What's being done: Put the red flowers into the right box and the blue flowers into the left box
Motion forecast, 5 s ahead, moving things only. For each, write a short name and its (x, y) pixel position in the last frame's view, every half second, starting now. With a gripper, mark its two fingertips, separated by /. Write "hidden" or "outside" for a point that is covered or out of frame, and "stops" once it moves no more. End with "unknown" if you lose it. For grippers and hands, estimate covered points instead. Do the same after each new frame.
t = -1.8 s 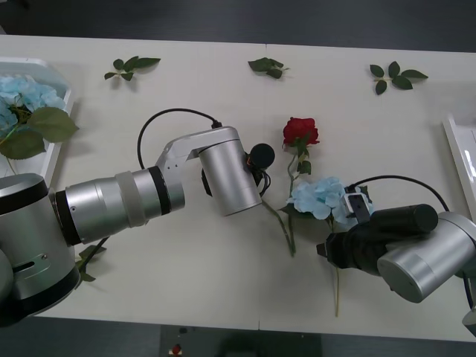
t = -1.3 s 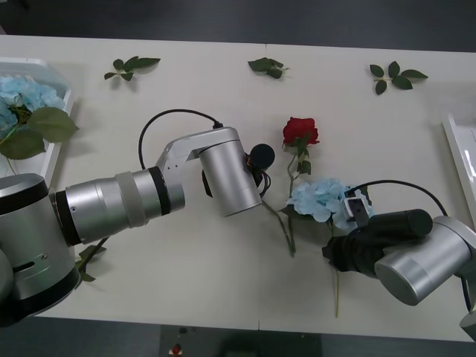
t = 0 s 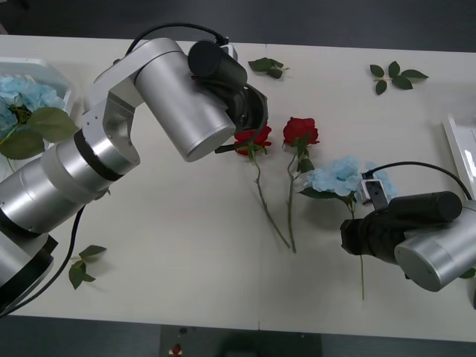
blue hydrangea flower: (350, 216) (377, 208) (390, 194) (406, 179) (393, 145) (365, 94) (345, 51) (332, 34) (327, 31) (326, 33) (321, 28)
robot's left gripper: (245, 115)/(244, 115) (248, 122)/(230, 123) (264, 142)/(220, 138) (254, 136)/(210, 134) (221, 144)/(182, 137) (214, 159)/(187, 149) (245, 177)/(220, 172) (348, 164)/(303, 158) (347, 163)/(319, 158) (327, 161)/(327, 160) (326, 154)/(325, 153)
robot's right gripper: (353, 233)/(353, 233) (374, 226)/(375, 227) (381, 214)/(381, 214) (398, 196)/(398, 196) (396, 178)/(396, 178) (346, 127)/(346, 127) (336, 98)/(336, 98) (310, 81)/(310, 81) (311, 81)/(310, 81) (311, 81)/(310, 81) (315, 81)/(307, 81)

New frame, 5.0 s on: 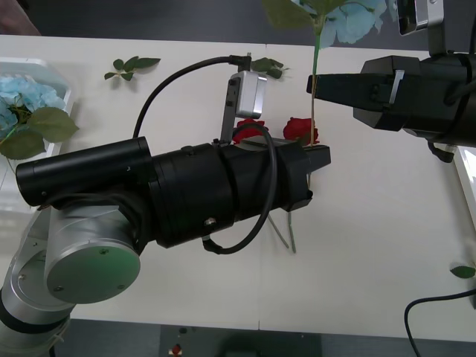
blue hydrangea flower: (321, 28) (164, 9) hidden hidden hidden (1, 158) (1, 165) hidden hidden hidden (1, 170)
red rose with leaves: (298, 178) (298, 178) (298, 178) (298, 178) (298, 178) (298, 178) (298, 178) (299, 179) (300, 179) (299, 178) (341, 159)
robot's left gripper: (326, 154)/(325, 153) (175, 108)/(174, 108) outside outside outside outside outside (9, 162)/outside (79, 158)/(45, 163) (148, 160)/(111, 161) (202, 160)/(164, 163)
robot's right gripper: (315, 81)/(307, 81) (323, 90)/(315, 91) (349, 122)/(361, 130) (330, 150)/(364, 161) (314, 167)/(356, 163) (296, 175)/(337, 169) (283, 167)/(321, 164) (280, 171)/(317, 168) (283, 172)/(308, 171) (295, 171)/(296, 171) (336, 153)/(336, 153)

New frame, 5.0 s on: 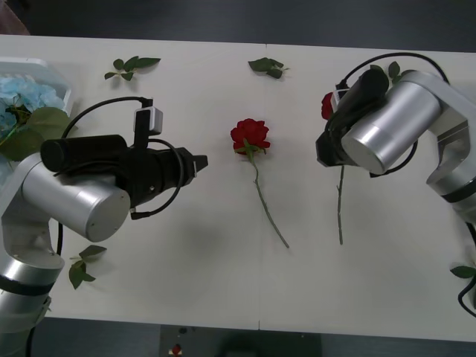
red rose: (258, 178) (258, 178) (258, 178) (258, 178) (258, 178) (256, 178) (256, 171) (284, 132) (337, 66) (363, 27) (366, 14)
red rose with leaves: (341, 159) (433, 123) hidden hidden hidden hidden hidden hidden hidden hidden hidden
robot's left gripper: (202, 160)/(164, 163) (238, 159)/(199, 163) (262, 165)/(222, 165) (272, 166)/(234, 163) (276, 167)/(238, 165) (267, 172)/(241, 169) (254, 171)/(254, 171) (275, 131)/(275, 131) (345, 44)/(344, 44) outside outside
robot's right gripper: (336, 153)/(336, 153) (423, 118)/(424, 118) outside outside outside outside outside outside (475, 118)/outside outside/(461, 113) (421, 93)/(389, 90)

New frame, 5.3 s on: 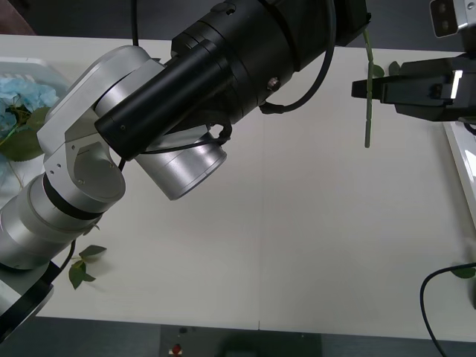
red rose: (362, 12) (362, 11) (362, 9) (363, 7) (379, 6) (412, 6) hidden hidden hidden (475, 150) (474, 152)
robot's left gripper: outside outside outside outside outside outside (294, 17)/(244, 17) (221, 63)/(185, 49) (182, 126)/(171, 92) (183, 165)/(184, 121) (186, 168)/(189, 123)
robot's right gripper: (382, 89)/(355, 87) (361, 84)/(342, 85) (350, 81)/(350, 81) (352, 79)/(352, 79) (361, 73)/(361, 73) (420, 89)/(420, 89) outside outside outside outside outside

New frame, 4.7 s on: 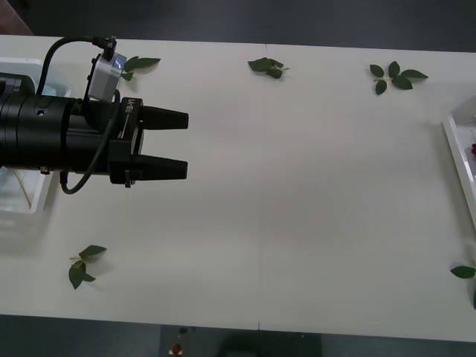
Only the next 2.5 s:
robot's right gripper: outside outside outside outside outside outside/(475, 112)

